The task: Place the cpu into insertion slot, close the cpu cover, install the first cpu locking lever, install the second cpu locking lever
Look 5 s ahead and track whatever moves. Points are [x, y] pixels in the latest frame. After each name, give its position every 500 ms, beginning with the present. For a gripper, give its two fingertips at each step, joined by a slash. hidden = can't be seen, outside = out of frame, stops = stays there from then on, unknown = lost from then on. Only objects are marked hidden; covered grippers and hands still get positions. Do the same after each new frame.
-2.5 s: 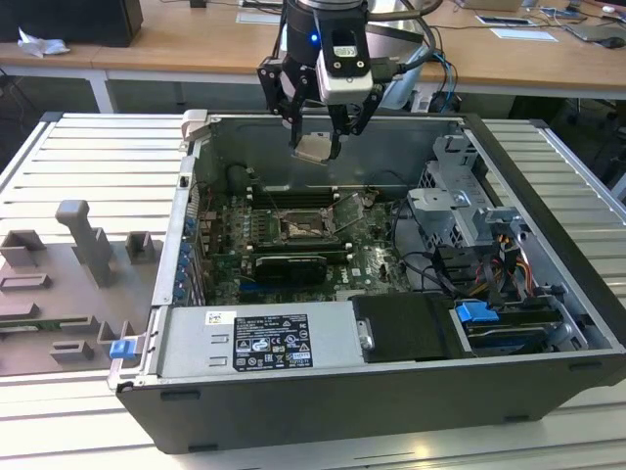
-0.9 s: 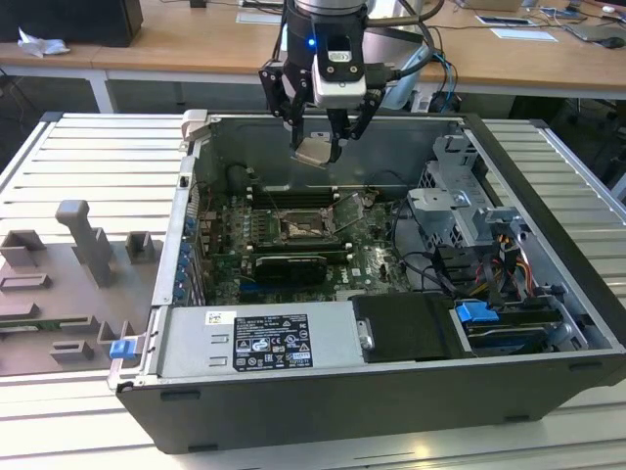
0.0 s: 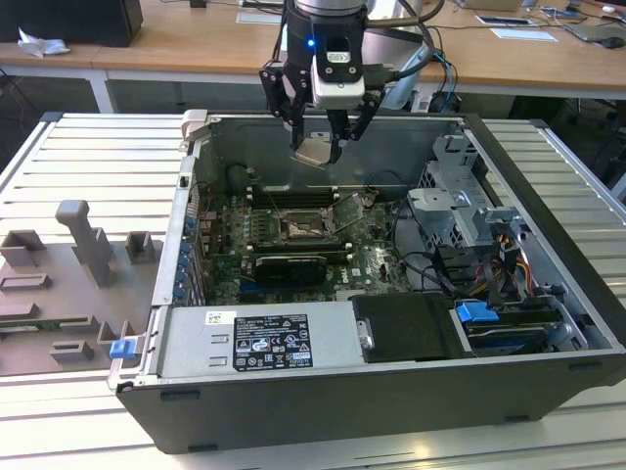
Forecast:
gripper: [332, 163]/[300, 153] [332, 164]/[301, 153] [332, 165]/[302, 153] [332, 166]/[303, 154] [332, 167]/[303, 154] [332, 168]/[303, 155] [332, 169]/[304, 155] [333, 170]/[305, 155] [332, 171]/[306, 156] stops

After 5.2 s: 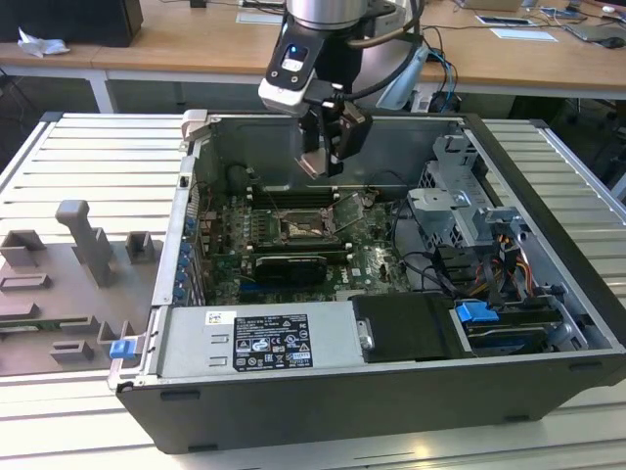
square silver CPU: [318, 164] [319, 168] [319, 171] [320, 175] [321, 179] [321, 181] [321, 184] [321, 186] [322, 188] stops
gripper: [332, 177]/[312, 158] [330, 182]/[315, 162] [329, 187]/[316, 166] [328, 191]/[318, 169] [327, 194]/[319, 172] [327, 197]/[319, 175] [326, 199]/[319, 177] [326, 201]/[320, 179] [324, 204]/[322, 182] stops

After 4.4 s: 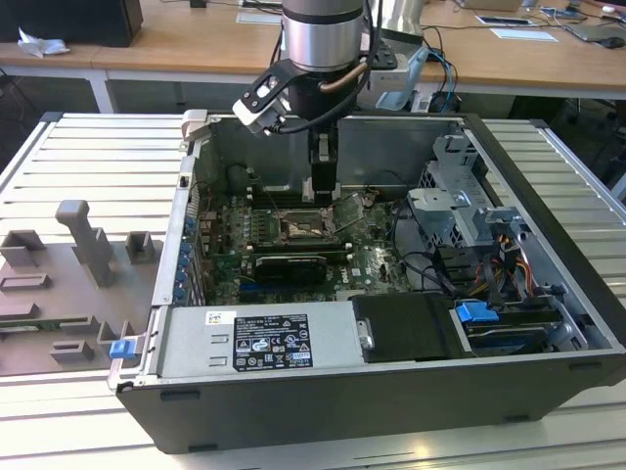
square silver CPU: [322, 190] [321, 191] [321, 192] [320, 193] [320, 196] [320, 198] [320, 198] [319, 199] [319, 201] stops
gripper: [323, 206]/[323, 184] [323, 208]/[322, 186] [323, 208]/[322, 186] [321, 211]/[324, 189] [322, 213]/[322, 191] [322, 215]/[321, 193] [323, 215]/[320, 193] stops

